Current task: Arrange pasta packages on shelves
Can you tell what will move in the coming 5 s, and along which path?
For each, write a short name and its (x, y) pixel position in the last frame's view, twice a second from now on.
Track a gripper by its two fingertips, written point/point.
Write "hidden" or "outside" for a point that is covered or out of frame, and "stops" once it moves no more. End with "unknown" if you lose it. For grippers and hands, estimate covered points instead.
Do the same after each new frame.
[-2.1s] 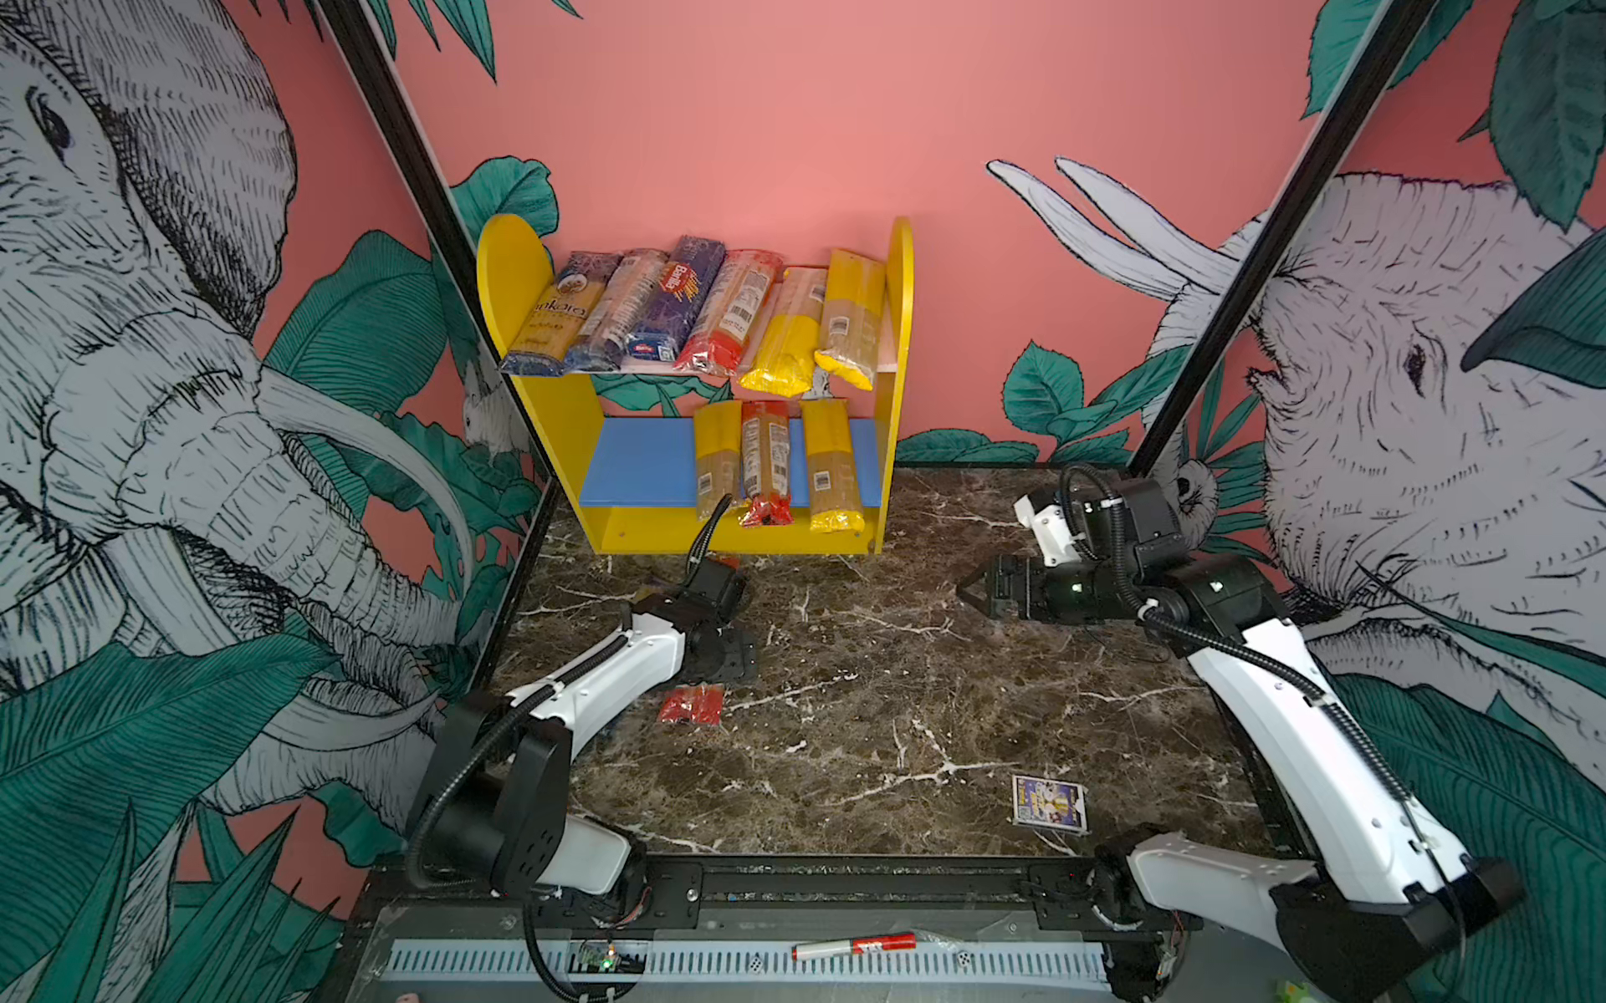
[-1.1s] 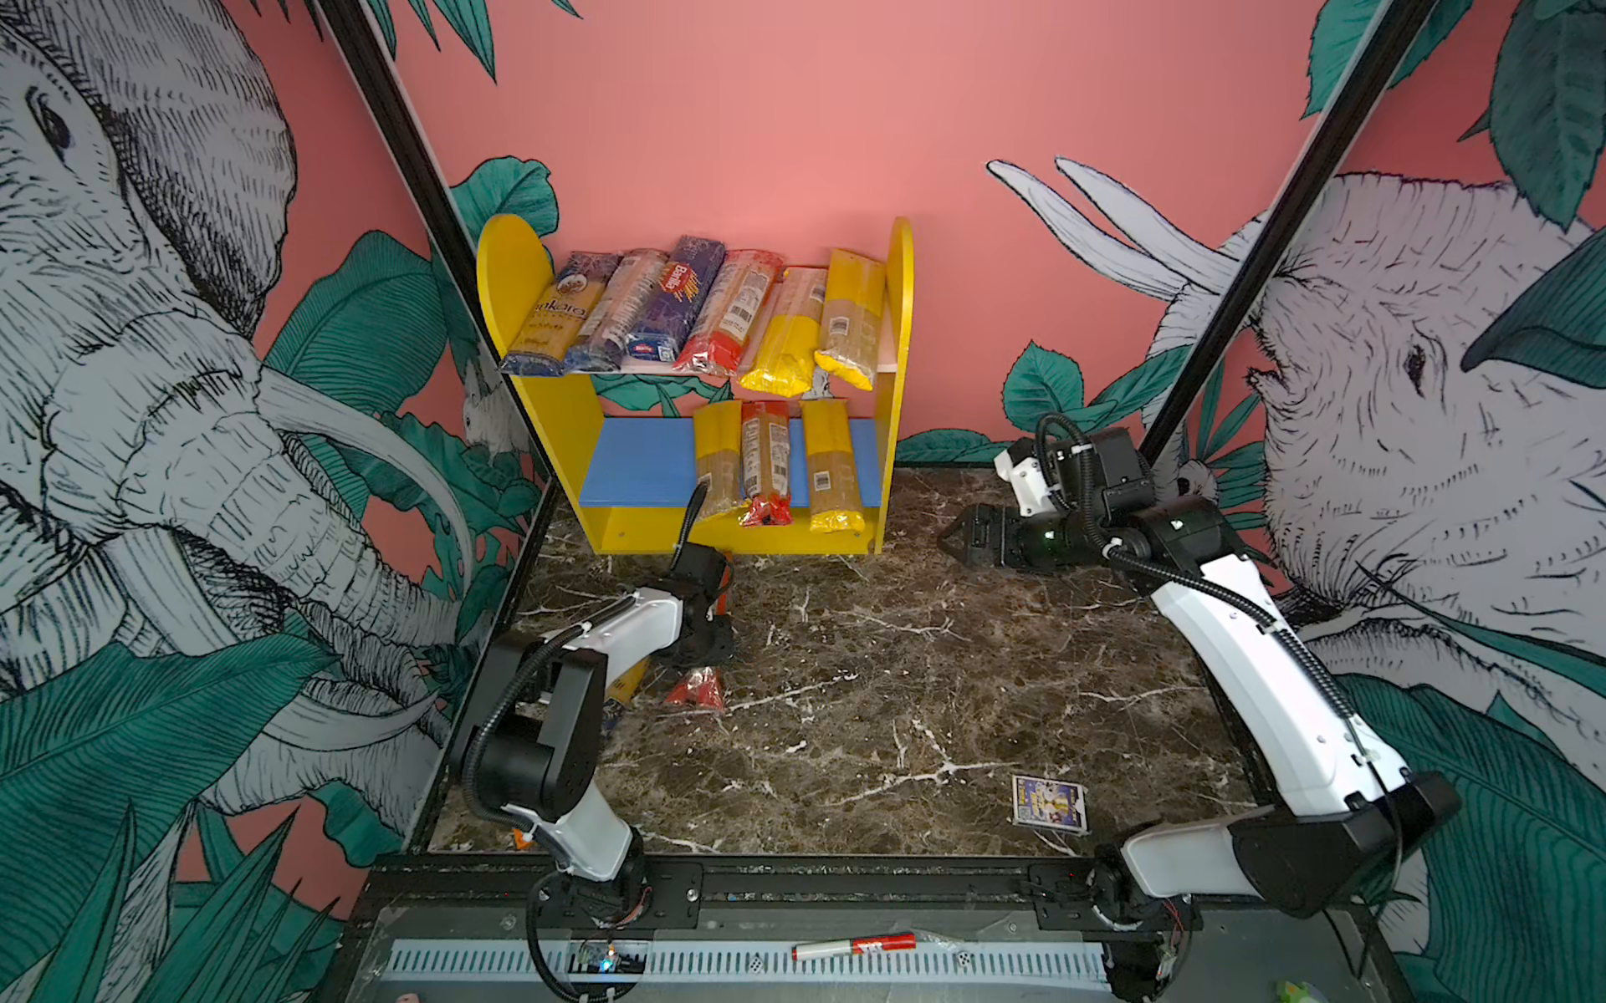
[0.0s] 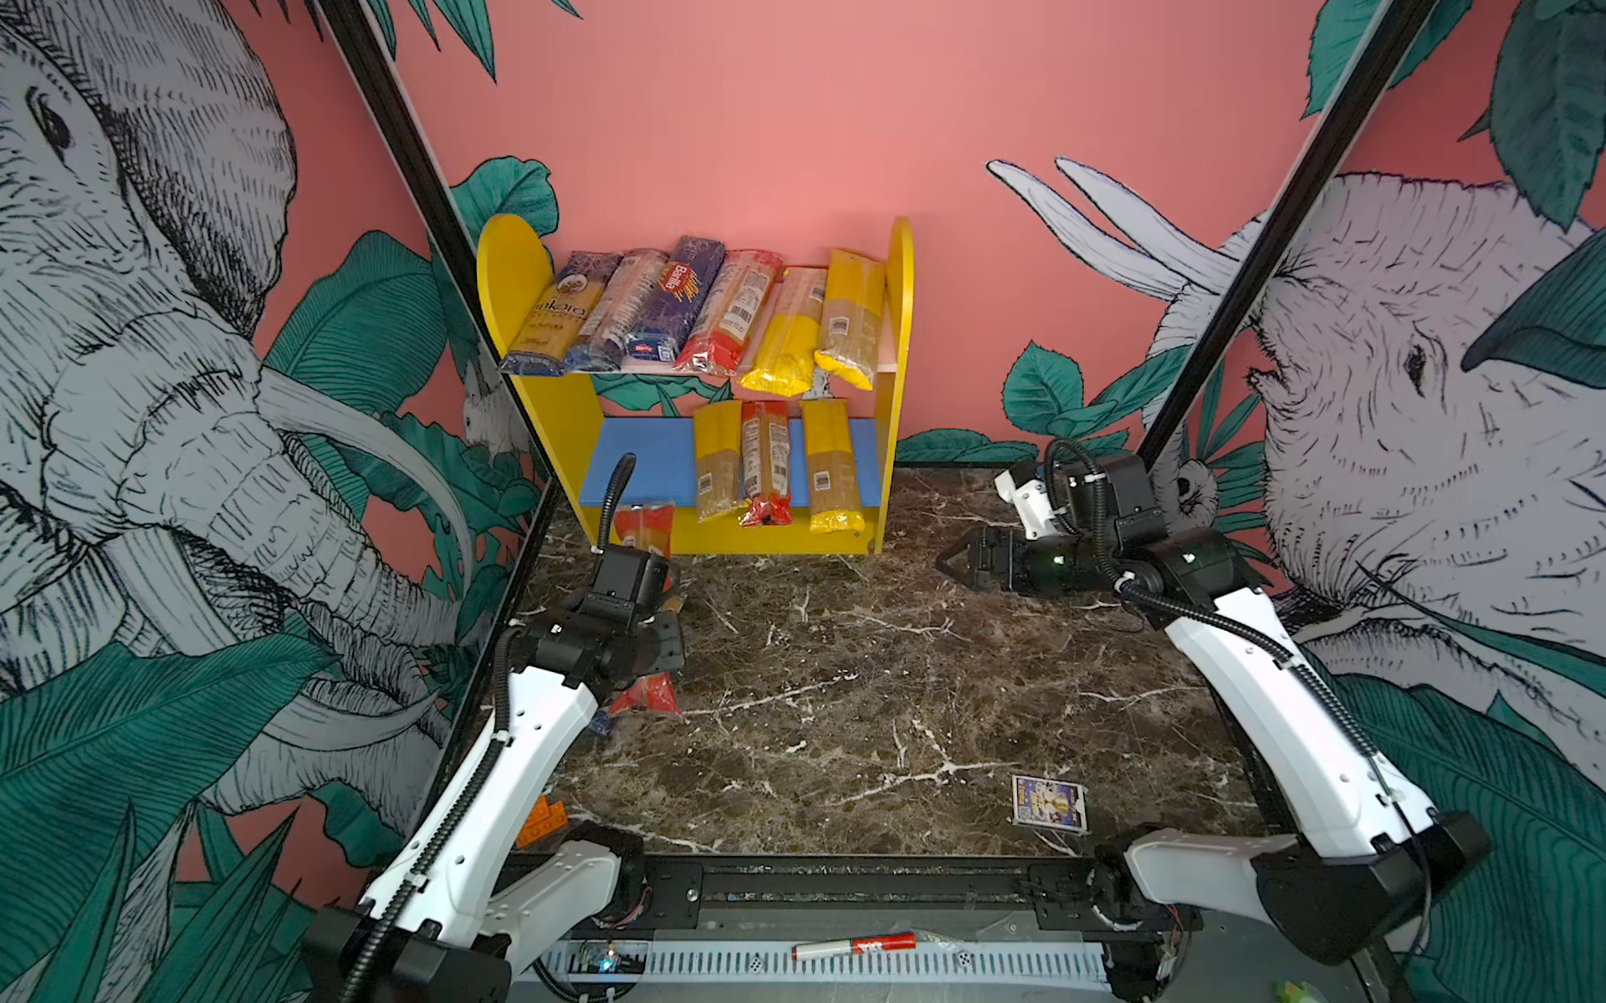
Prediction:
red spaghetti package: (642, 607) (645, 522) (657, 469) (662, 454) stops
robot's left gripper: (646, 648)/(664, 644) (646, 559)/(662, 556) (653, 491)/(668, 489) (653, 467)/(675, 464) (650, 472)/(692, 463) (633, 524)/(685, 513) (603, 686)/(659, 661) (593, 726)/(648, 697) (592, 727)/(645, 701) (623, 710)/(646, 698) (633, 707)/(684, 681)
robot's right gripper: (938, 562)/(986, 572) (938, 544)/(986, 553) (935, 519)/(985, 532) (932, 498)/(984, 514) (937, 498)/(990, 515) (943, 521)/(995, 537) (949, 559)/(998, 573) (966, 585)/(1014, 594) (969, 591)/(1018, 597) (961, 575)/(1009, 584) (951, 563)/(997, 572)

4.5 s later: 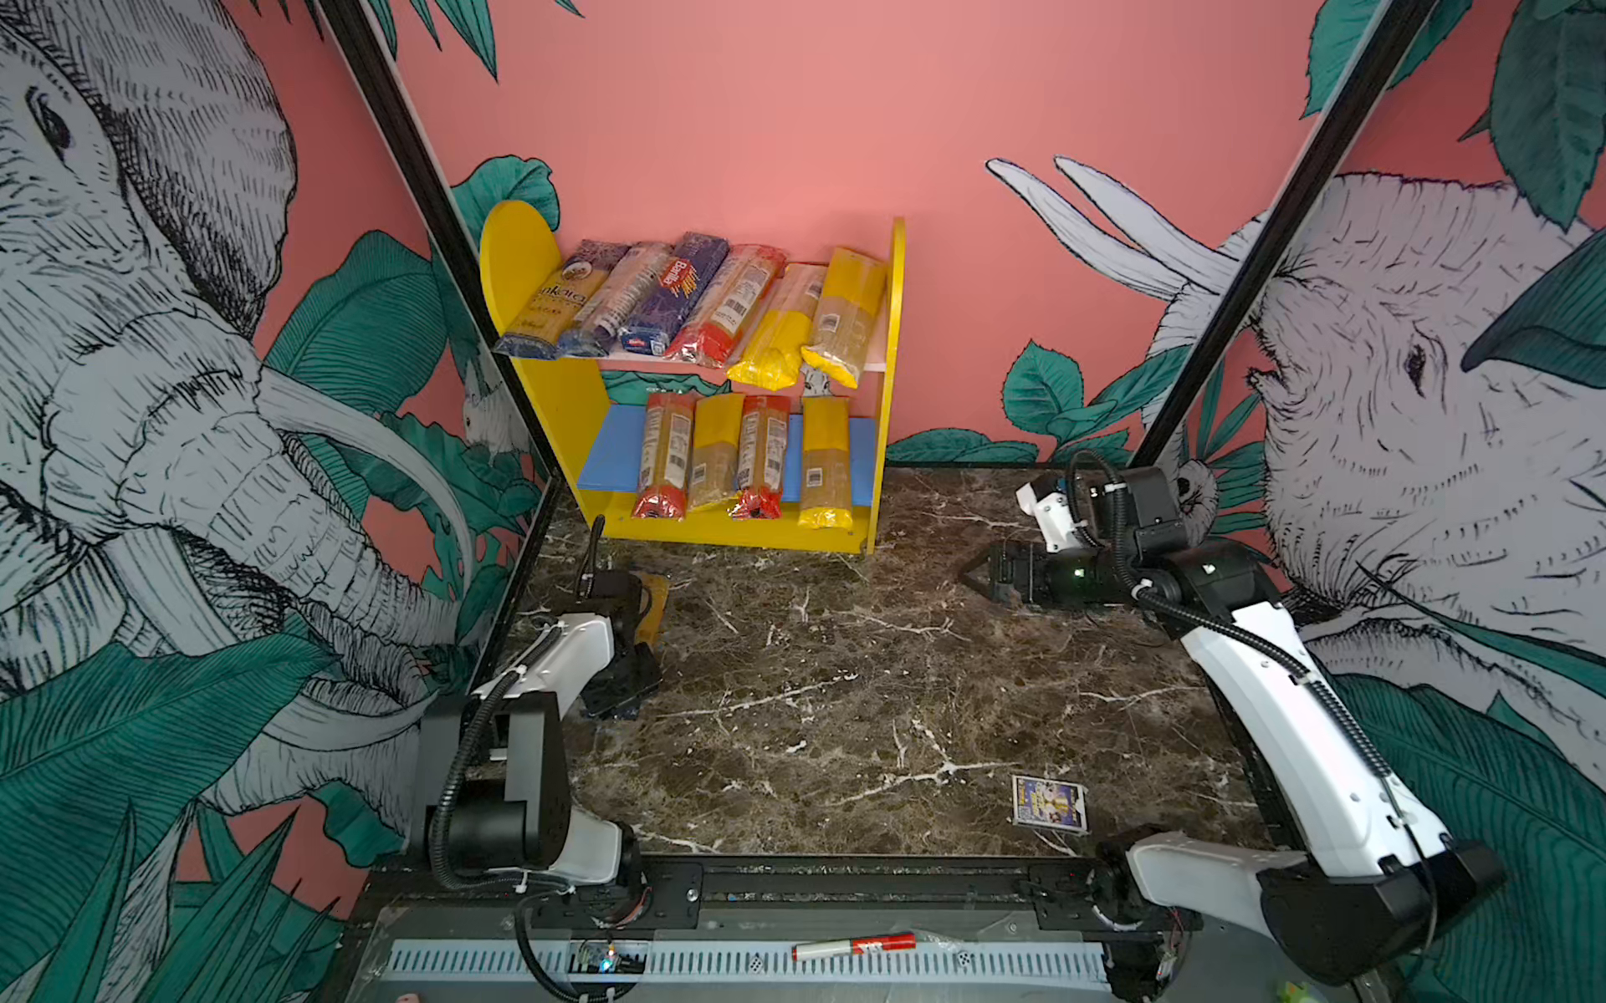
robot's left gripper: (623, 711)/(646, 698) (633, 707)/(684, 681) (610, 731)/(665, 695) (605, 705)/(661, 671) (612, 705)/(664, 675) (620, 701)/(662, 676) (622, 700)/(673, 672) (626, 693)/(677, 666) (631, 692)/(674, 667) (641, 694)/(688, 665) (626, 716)/(670, 677)
robot's right gripper: (961, 575)/(1009, 584) (951, 563)/(998, 572) (948, 556)/(993, 564) (949, 559)/(995, 567) (950, 549)/(997, 558) (955, 542)/(1004, 548) (958, 546)/(1007, 552) (964, 556)/(1014, 561) stops

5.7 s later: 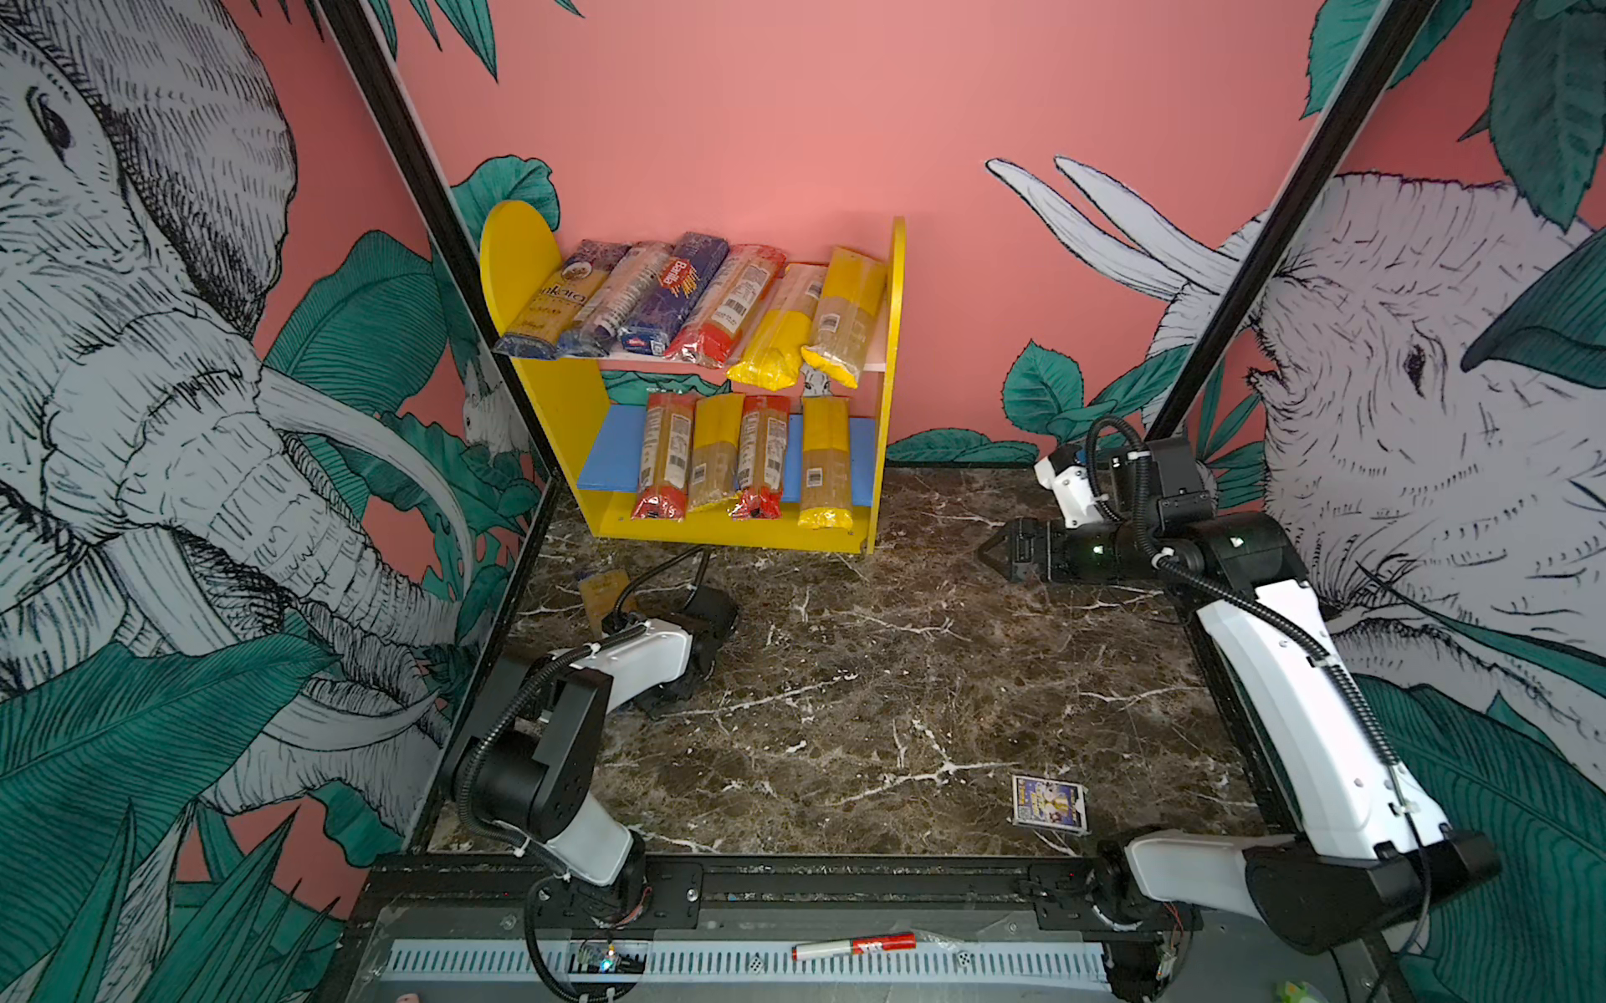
blue and yellow spaghetti package: (635, 642) (635, 641) (635, 639) (635, 638) (635, 636) (636, 630) (637, 624) (634, 607) (641, 560) (642, 507) (635, 463)
robot's left gripper: (639, 699)/(656, 681) (650, 700)/(690, 667) (622, 705)/(664, 666) (638, 702)/(680, 666) (655, 685)/(668, 673) (642, 698)/(659, 685) (630, 661)/(649, 651) (615, 653)/(636, 644) (630, 604)/(651, 598) (628, 562)/(649, 557) (626, 503)/(645, 499)
robot's right gripper: (979, 552)/(1033, 557) (967, 544)/(1017, 551) (963, 540)/(1012, 547) (964, 534)/(1013, 545) (964, 533)/(1013, 544) (960, 535)/(1007, 545) (960, 534)/(1007, 545) (957, 530)/(1002, 540) (952, 521)/(995, 534) (945, 514)/(988, 530) (942, 480)/(986, 497)

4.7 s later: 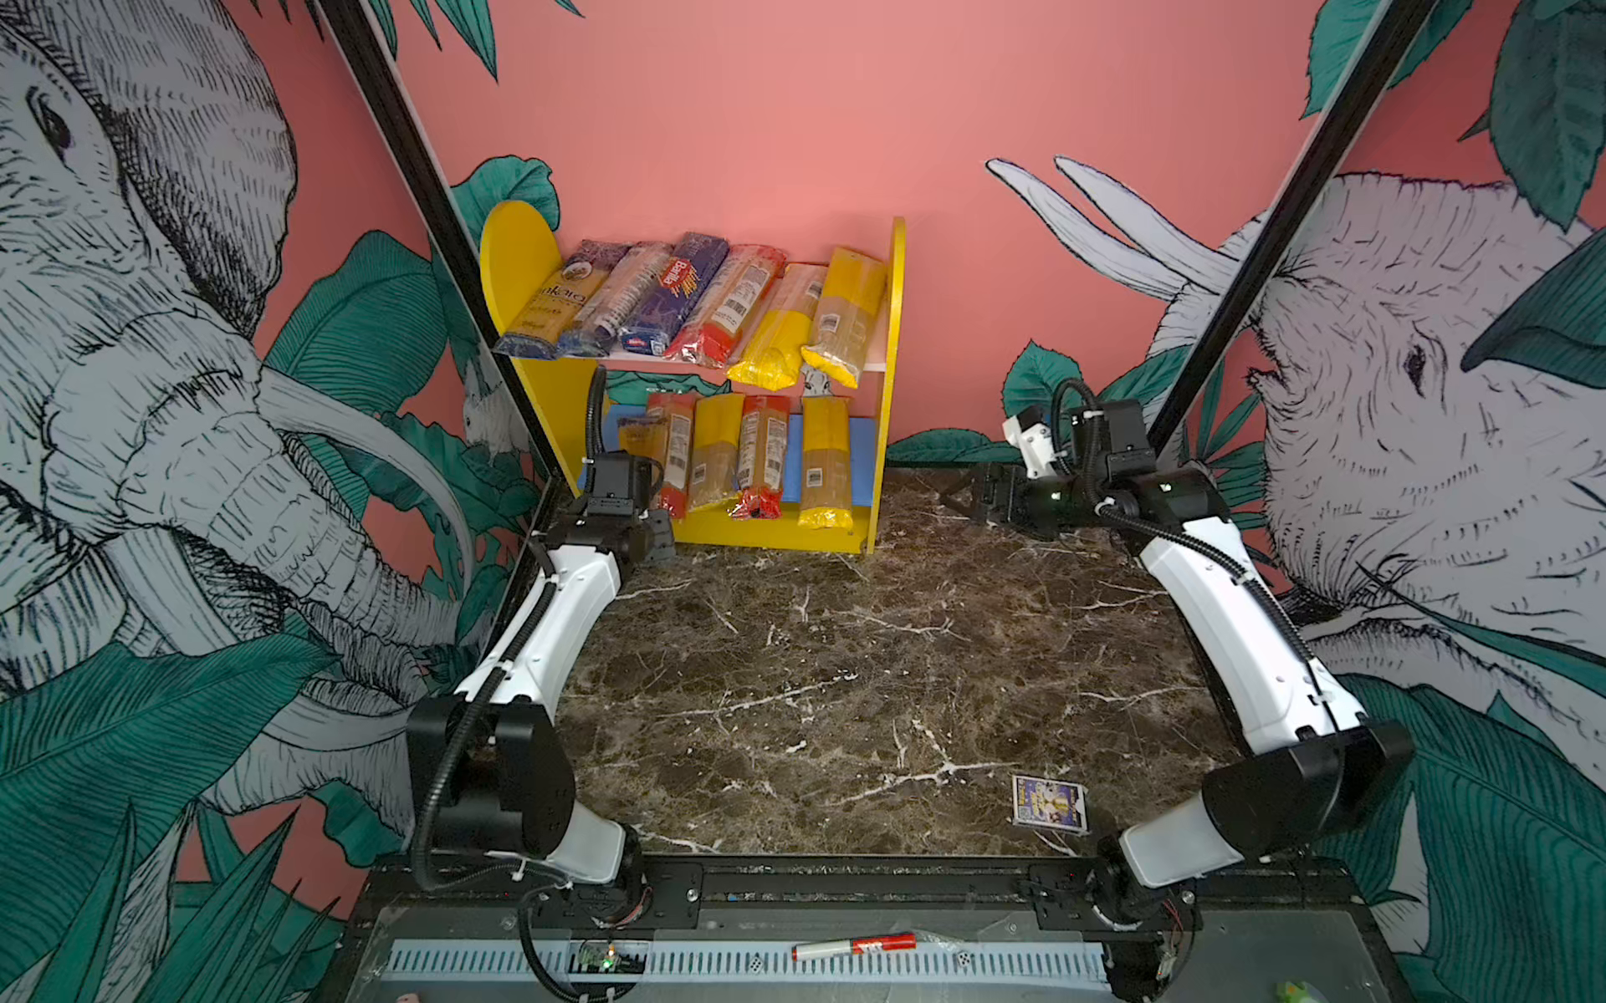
blue and yellow spaghetti package: (642, 491) (631, 453) (624, 445) stops
robot's left gripper: (630, 538)/(650, 534) (623, 491)/(642, 487) (615, 478)/(634, 474) (604, 478)/(632, 471) (591, 475)/(637, 462) (577, 499)/(635, 481) (620, 538)/(686, 531) (643, 597)/(711, 597) (636, 612)/(702, 618) (605, 604)/(669, 601) (612, 601)/(673, 599)
robot's right gripper: (942, 498)/(986, 514) (943, 478)/(988, 496) (947, 473)/(993, 493) (953, 466)/(1002, 487) (956, 471)/(1006, 492) (957, 486)/(1006, 506) (990, 544)/(1049, 559) (1028, 600)/(1096, 608) (1052, 629)/(1122, 630) (1029, 627)/(1092, 619) (1026, 602)/(1087, 598)

